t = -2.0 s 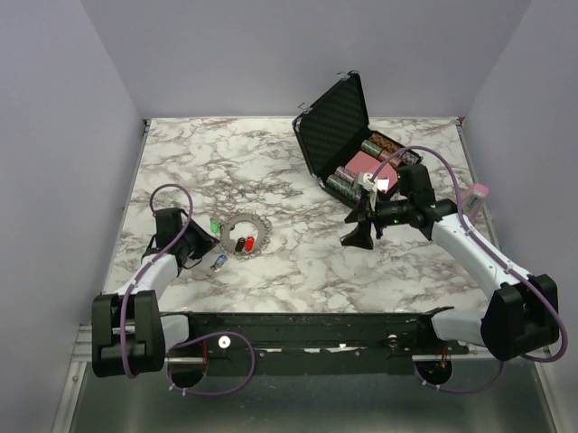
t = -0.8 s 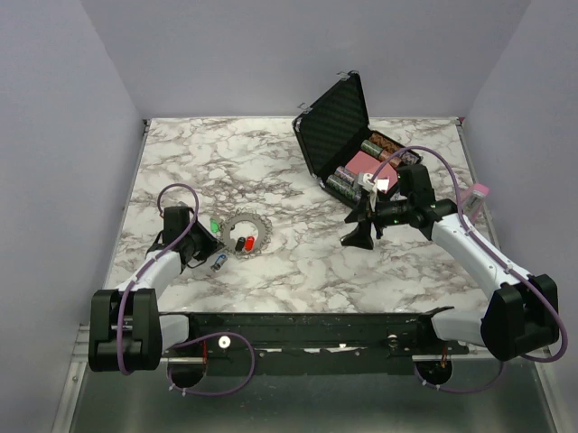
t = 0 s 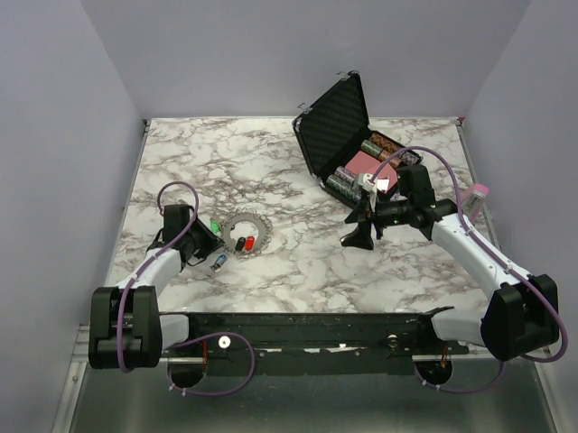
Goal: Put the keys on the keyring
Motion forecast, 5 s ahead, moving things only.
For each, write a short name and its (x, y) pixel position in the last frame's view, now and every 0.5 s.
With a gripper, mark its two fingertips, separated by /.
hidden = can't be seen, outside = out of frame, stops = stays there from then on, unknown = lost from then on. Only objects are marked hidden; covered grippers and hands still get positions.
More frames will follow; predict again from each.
metal keyring disc with key tags: (245, 234) (245, 234) (245, 234) (245, 234) (248, 235) (248, 236) (249, 226) (261, 225) (294, 241) (298, 257) (295, 273)
robot's left gripper: (222, 242)/(224, 240) (221, 246)/(223, 244) (225, 247)/(227, 244) (224, 246)/(226, 244) (224, 244)/(224, 244) (224, 235)/(224, 235) (237, 207)/(237, 207) (259, 206)/(259, 206) (287, 228)/(287, 228) (299, 245)/(299, 245) (299, 250)/(299, 250)
robot's right gripper: (342, 242)/(345, 221) (342, 243)/(346, 222) (343, 244)/(346, 223) (343, 245)/(346, 224) (343, 245)/(347, 224) (343, 245)/(347, 224) (343, 245)/(347, 224) (344, 250)/(344, 228) (339, 246)/(327, 218) (318, 250)/(308, 235) (304, 250)/(299, 241)

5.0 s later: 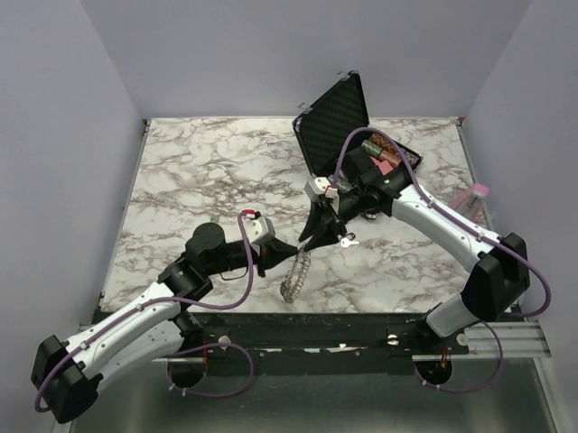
metal keyring disc with key tags: (295, 274) (302, 268) (300, 267) (301, 262) (306, 252) (309, 252) (313, 255) (311, 256) (304, 261) (297, 266) (297, 280)
robot's left gripper: (299, 250)/(299, 250) (298, 248)/(298, 248) (298, 245)/(298, 245) (290, 236)/(299, 252) (281, 230)/(296, 256) (298, 229)/(306, 244) (308, 235)/(311, 243) (311, 239)/(311, 239) (302, 246)/(302, 246) (297, 257)/(297, 257) (296, 264)/(296, 264)
robot's right gripper: (304, 250)/(299, 241) (302, 248)/(299, 242) (300, 247)/(299, 246) (302, 242)/(302, 242) (313, 235)/(313, 235) (314, 239)/(314, 239) (313, 240)/(313, 240) (312, 241)/(312, 241) (313, 250)/(309, 240) (318, 267)/(310, 257) (315, 270)/(308, 260)

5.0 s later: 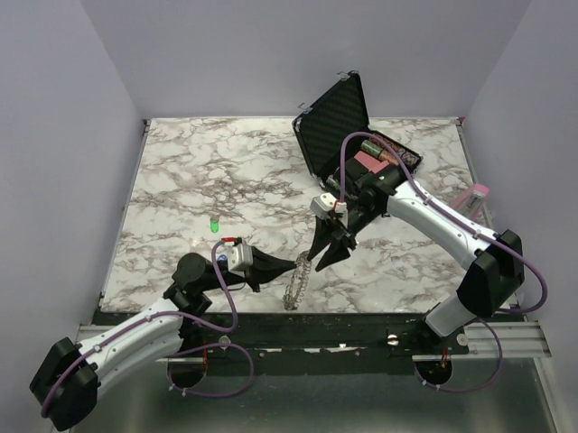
metal keyring disc with key tags: (297, 281) (297, 282) (297, 272) (299, 271) (300, 270) (302, 269) stops
robot's left gripper: (296, 264)/(296, 264) (297, 264)/(297, 264) (298, 260)/(298, 260) (298, 256)/(298, 256) (297, 254)/(297, 254) (277, 239)/(287, 264) (289, 242)/(299, 258) (299, 245)/(304, 256) (306, 253)/(306, 253) stops
robot's right gripper: (316, 270)/(308, 260) (311, 269)/(305, 260) (308, 267)/(302, 260) (303, 262)/(301, 259) (300, 257)/(300, 257) (303, 257)/(303, 257) stops

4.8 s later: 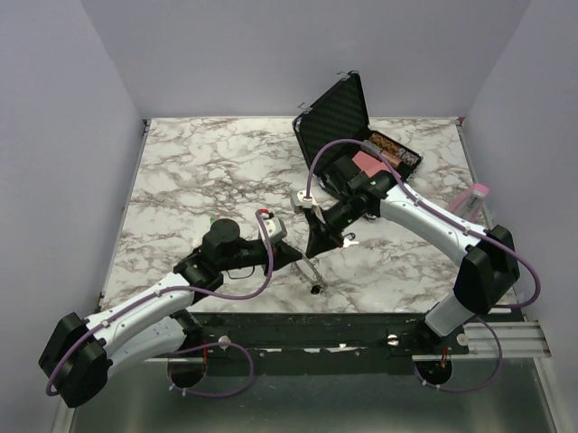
metal keyring disc with key tags: (306, 269) (303, 271) (297, 281) (295, 287) (296, 286) (300, 280) (304, 274) (302, 270) (314, 257) (312, 248) (309, 249)
robot's left gripper: (303, 256)/(303, 256) (298, 260)/(298, 260) (294, 271)/(294, 271) (296, 277)/(296, 277) (300, 272)/(300, 272) (298, 266)/(298, 266) (298, 260)/(298, 260) (293, 253)/(296, 262) (283, 241)/(295, 263) (303, 230)/(312, 247) (311, 230)/(317, 244)
robot's right gripper: (307, 256)/(307, 256) (309, 263)/(305, 255) (317, 277)/(309, 268) (319, 281)/(310, 270) (310, 274)/(303, 265) (307, 269)/(302, 264) (302, 265)/(300, 261) (301, 259)/(301, 259) (315, 244)/(315, 244) (318, 235)/(318, 235) (317, 234)/(317, 234)

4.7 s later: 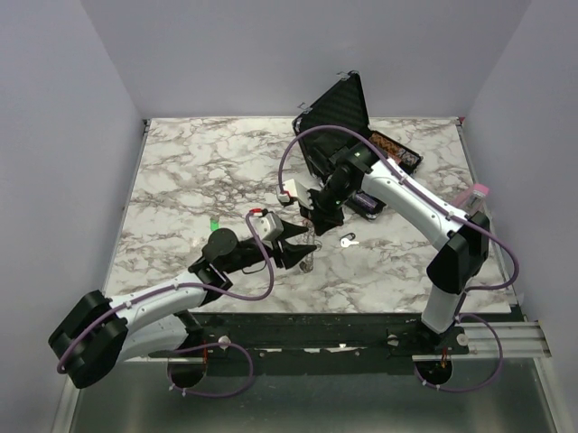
metal keyring disc with key tags: (308, 246) (309, 250) (310, 254) (307, 256) (308, 255) (306, 259) (300, 257) (297, 265) (294, 266) (292, 264) (293, 261)
robot's left gripper: (310, 230)/(317, 245) (311, 230)/(317, 243) (305, 233)/(312, 248) (305, 236)/(309, 246) (304, 238)/(307, 244) (307, 239)/(307, 239) (298, 248)/(298, 248) stops
robot's right gripper: (317, 234)/(317, 234) (317, 235)/(317, 235) (313, 238)/(313, 238) (311, 239)/(311, 239) (309, 240)/(309, 240) (309, 241)/(309, 241) (312, 248)/(308, 240) (309, 248)/(304, 240) (303, 246)/(298, 239) (301, 256)/(298, 251) (299, 255)/(298, 253)

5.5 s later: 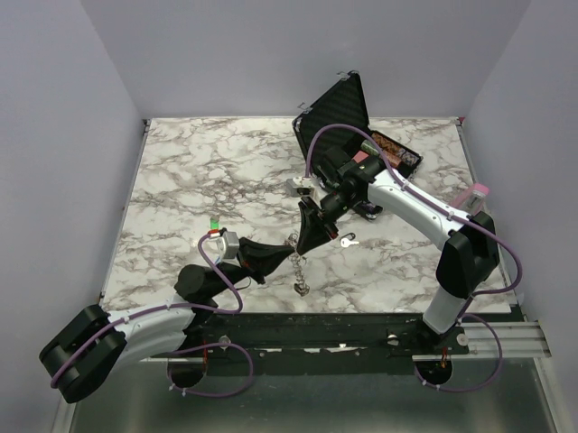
metal keyring disc with key tags: (297, 263) (292, 261) (289, 257) (293, 258) (304, 252) (305, 251) (307, 253) (308, 253) (300, 257) (291, 262) (290, 260)
robot's left gripper: (293, 247)/(293, 247) (293, 246)/(293, 246) (290, 242)/(290, 242) (282, 233)/(287, 241) (279, 231)/(290, 245) (294, 230)/(304, 245) (300, 232)/(306, 243) (305, 239)/(305, 240) (299, 244)/(299, 244) (289, 245)/(289, 245) (290, 244)/(290, 244)
robot's right gripper: (298, 253)/(297, 252) (296, 252)/(296, 251) (294, 246)/(294, 246) (297, 245)/(297, 245) (311, 238)/(311, 238) (314, 239)/(314, 239) (312, 239)/(312, 239) (310, 241)/(310, 241) (308, 246)/(307, 240) (305, 240)/(301, 233) (299, 246)/(294, 238)

